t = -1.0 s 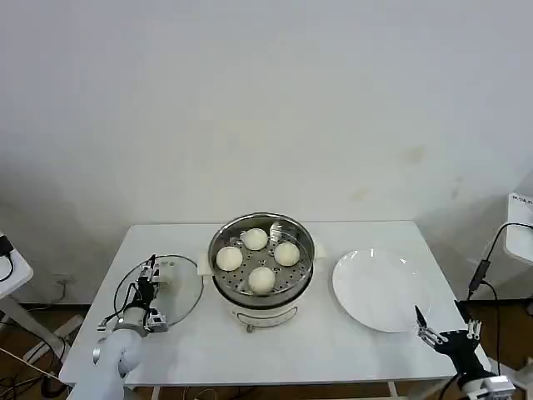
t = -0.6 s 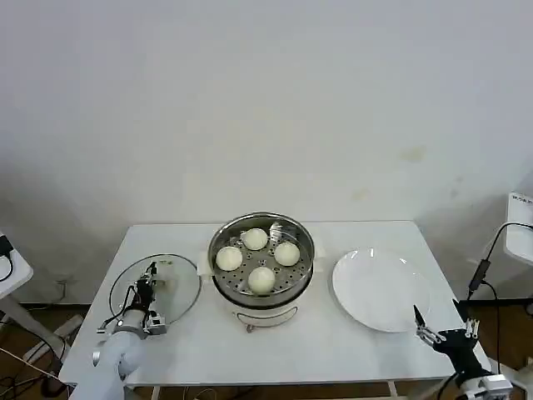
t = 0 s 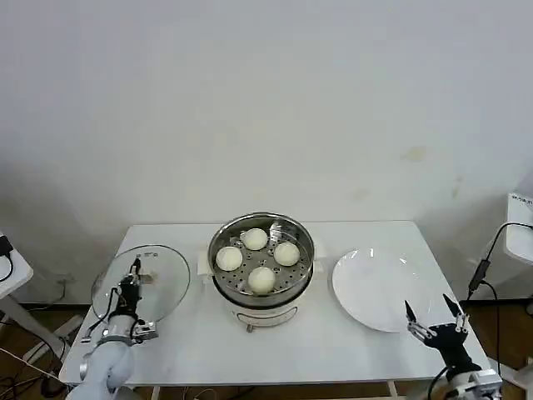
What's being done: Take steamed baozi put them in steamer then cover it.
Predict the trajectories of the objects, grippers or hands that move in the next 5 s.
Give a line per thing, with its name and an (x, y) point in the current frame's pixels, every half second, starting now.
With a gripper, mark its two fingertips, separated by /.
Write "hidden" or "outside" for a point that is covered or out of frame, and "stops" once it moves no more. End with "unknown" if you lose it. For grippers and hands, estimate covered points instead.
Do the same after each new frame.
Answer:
glass lid with white handle: (141, 284) (122, 267) (144, 250) (197, 246) (240, 243) (255, 249) (258, 251) stops
robot's left gripper: (145, 260)/(145, 260) (123, 239)/(123, 239) (139, 220)/(139, 220) (195, 215)/(195, 215) (240, 209)/(240, 209) (258, 218)/(258, 218) (263, 221)/(263, 221) (266, 222)/(266, 222) (265, 212)/(267, 233) (265, 209)/(267, 231) (264, 216)/(268, 238)
robot's right gripper: (409, 296)/(442, 291) (398, 298)/(429, 291) (383, 299)/(413, 291) (374, 298)/(403, 290) (366, 302)/(395, 292) (362, 304)/(390, 294) (359, 305)/(387, 296) (357, 307)/(386, 297) (356, 307)/(384, 298) stops

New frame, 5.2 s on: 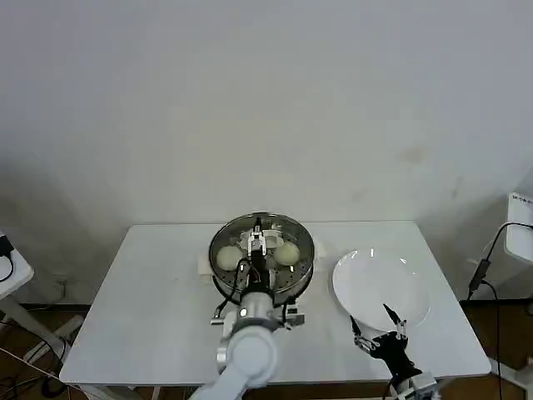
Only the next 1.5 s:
robot's left gripper: (265, 220)/(269, 243) (235, 226)/(252, 248) (138, 257)/(173, 264) (96, 298)/(134, 296)

